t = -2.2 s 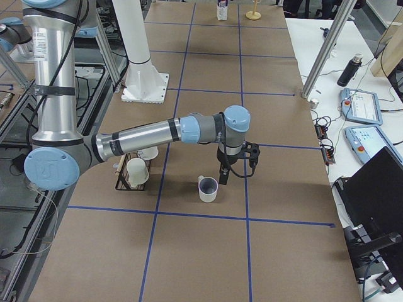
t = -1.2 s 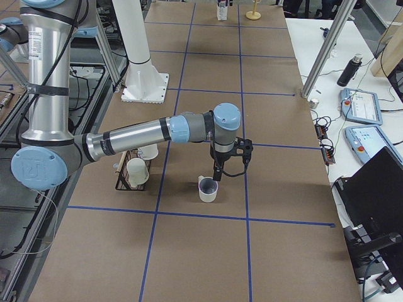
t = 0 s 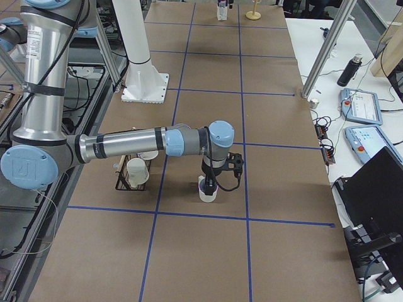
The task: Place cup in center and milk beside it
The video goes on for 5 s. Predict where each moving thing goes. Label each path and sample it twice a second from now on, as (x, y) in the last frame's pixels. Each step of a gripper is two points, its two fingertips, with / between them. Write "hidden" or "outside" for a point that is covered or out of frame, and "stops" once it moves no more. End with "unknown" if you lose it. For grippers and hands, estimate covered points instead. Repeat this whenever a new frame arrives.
white mug: (208, 189) (208, 189) (212, 181) (219, 168) (229, 140) (241, 95) (243, 92) (245, 88) stops
robot's left gripper: (229, 6)/(230, 10) (229, 6)/(230, 10) (229, 6)/(230, 10) (230, 6)/(230, 10) (230, 6)/(230, 10) (229, 6)/(230, 10) (229, 6)/(230, 11) (229, 6)/(230, 11) (229, 4)/(229, 8) outside outside
robot's right gripper: (208, 173)/(208, 192) (208, 185)/(209, 203) (207, 189)/(208, 204) (213, 188)/(213, 189) (235, 140)/(235, 141) (244, 97)/(244, 98) (247, 85)/(247, 85) (247, 87)/(247, 88) (248, 81)/(250, 88) (256, 77)/(257, 89) (252, 90)/(254, 103)

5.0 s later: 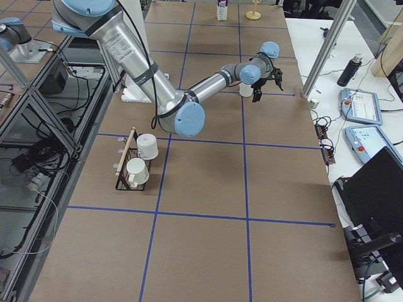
blue and white milk carton: (222, 9) (222, 9) (222, 9) (222, 9) (222, 9) (222, 9) (222, 9) (222, 9) (222, 9) (224, 10) (232, 18)
robot's left gripper: outside outside outside outside outside outside outside outside outside/(224, 0) outside/(223, 1) (232, 0)/(233, 2)
robot's right gripper: (252, 89)/(254, 102) (252, 102)/(253, 116) (248, 108)/(249, 123) stops

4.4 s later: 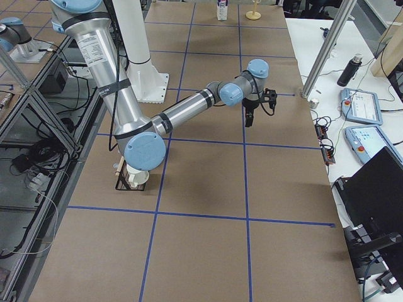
blue and white milk carton: (222, 9) (230, 16) (238, 24) (247, 32) (251, 50) (256, 68) (254, 72) stops
robot's left gripper: outside/(223, 1) outside/(230, 2) (243, 7)/(245, 9) (248, 21)/(249, 24) (251, 46)/(252, 50) (256, 58)/(257, 62) (255, 61)/(255, 66) (256, 55)/(257, 63) (246, 36)/(247, 42) (236, 14)/(234, 20) (230, 2)/(228, 7)
robot's right gripper: (247, 112)/(247, 126) (248, 111)/(248, 126) (243, 121)/(242, 137) (237, 134)/(236, 150) (233, 139)/(232, 155) (231, 140)/(231, 156) (231, 140)/(231, 156) (232, 139)/(231, 155) (232, 139)/(232, 155) (232, 142)/(231, 159) (229, 146)/(228, 164)

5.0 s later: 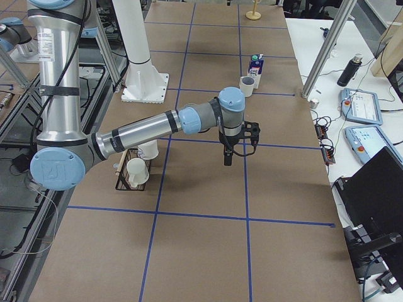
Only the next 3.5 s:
robot's left gripper: (230, 2)/(228, 7) outside/(226, 4) outside/(227, 2) outside/(226, 2) outside/(224, 5) (222, 1)/(221, 7) stops
robot's right gripper: (229, 146)/(228, 164) (227, 146)/(226, 164) (225, 148)/(224, 167) (218, 160)/(218, 179) (218, 162)/(220, 181) (221, 161)/(223, 179) stops

